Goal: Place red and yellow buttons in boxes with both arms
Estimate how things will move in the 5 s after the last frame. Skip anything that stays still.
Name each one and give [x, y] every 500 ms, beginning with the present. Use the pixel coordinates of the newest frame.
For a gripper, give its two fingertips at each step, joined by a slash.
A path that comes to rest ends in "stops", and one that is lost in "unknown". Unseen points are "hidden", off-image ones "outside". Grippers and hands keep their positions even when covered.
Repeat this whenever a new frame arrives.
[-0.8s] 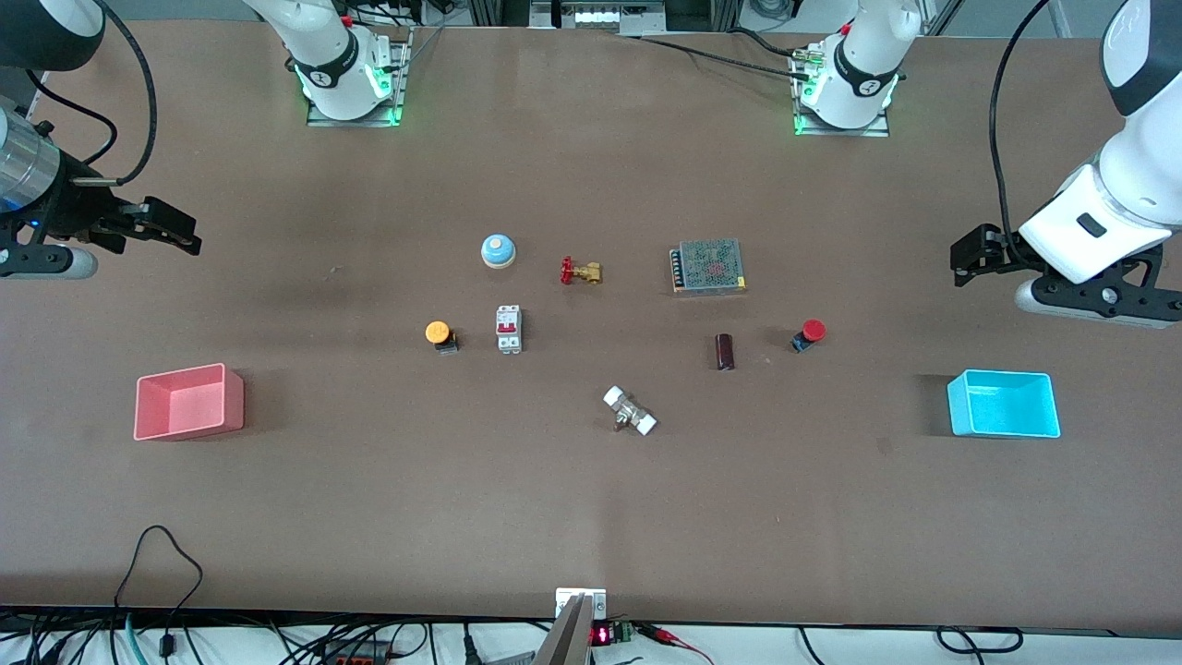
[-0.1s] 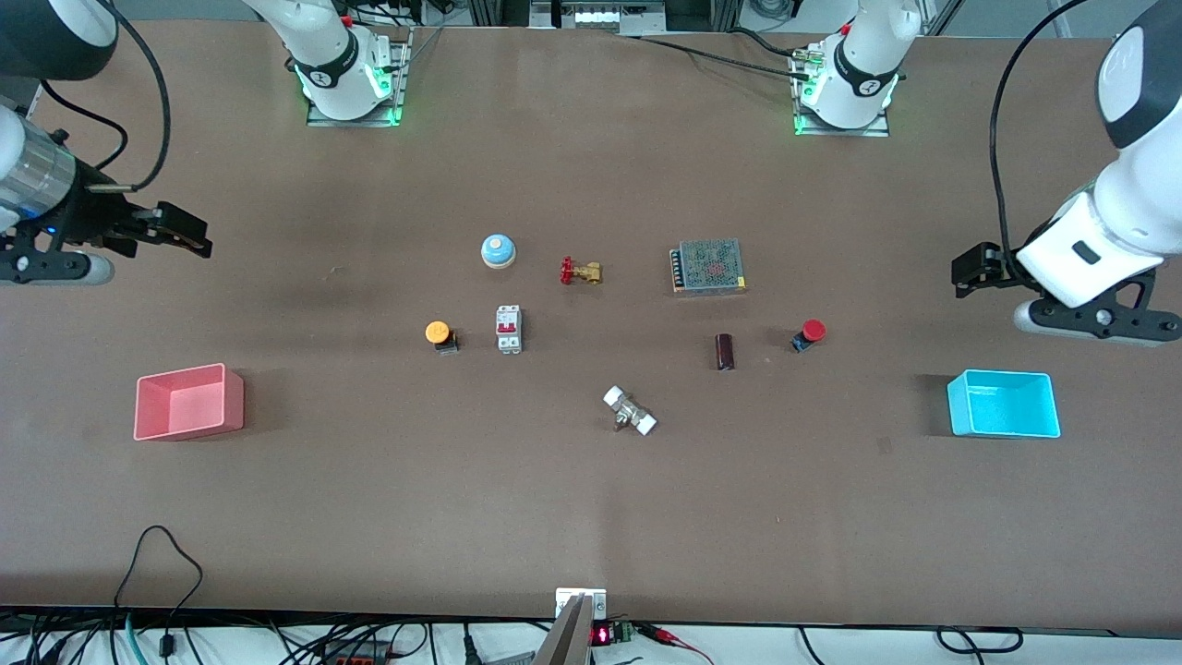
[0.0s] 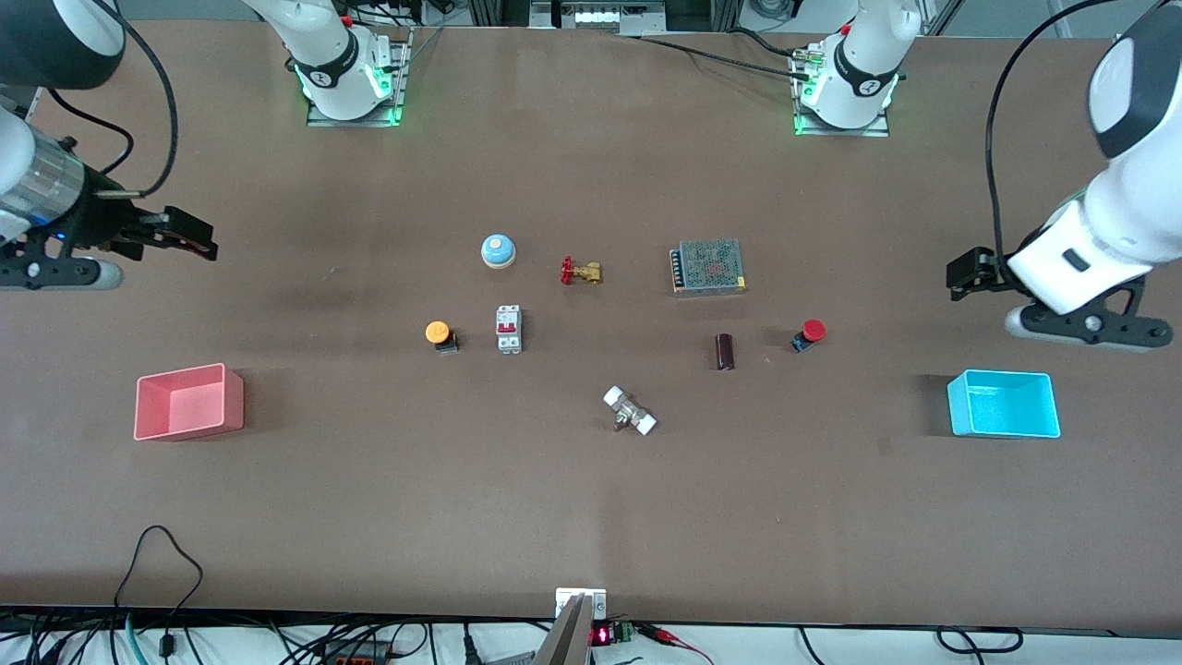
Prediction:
robot's left gripper: [955, 294]/[1032, 303] [879, 328]/[943, 335] [816, 342]/[868, 321] [802, 349]/[844, 321] [784, 347]/[823, 321] [793, 340]/[816, 326] [811, 337]/[832, 326] [937, 342]/[963, 339] [1005, 377]/[1032, 376] [993, 393]/[1018, 393] [980, 396]/[1013, 396]
robot's right gripper: [143, 254]/[211, 254] [221, 273]/[286, 266] [308, 311]/[367, 305] [367, 333]/[420, 324] [393, 339]/[443, 330] [410, 343]/[458, 335] [418, 347]/[464, 339] [433, 349]/[453, 346] [415, 353]/[436, 349] [245, 347]/[272, 341] [155, 379]/[181, 372]

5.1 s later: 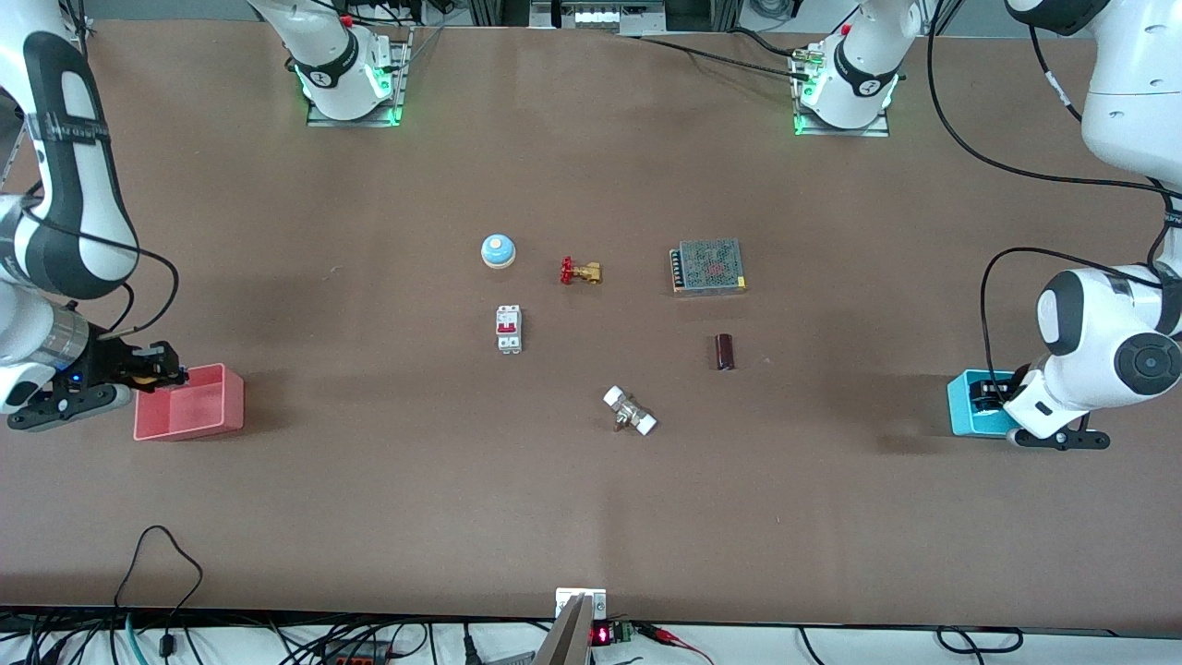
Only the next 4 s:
robot's left gripper: [978, 396]/[1019, 397] [1008, 376]/[1071, 378] [1004, 333]/[1079, 342] [987, 318]/[1061, 328] [986, 275]/[1057, 276] [979, 257]/[1049, 258] [978, 256]/[1048, 258] stops
robot's right gripper: [155, 387]/[180, 380] [156, 411]/[180, 404] [164, 410]/[187, 404] [180, 410]/[202, 403] [191, 408]/[213, 401] [170, 413]/[216, 399] [113, 369]/[172, 352] [112, 277]/[184, 269] [124, 247]/[197, 241]

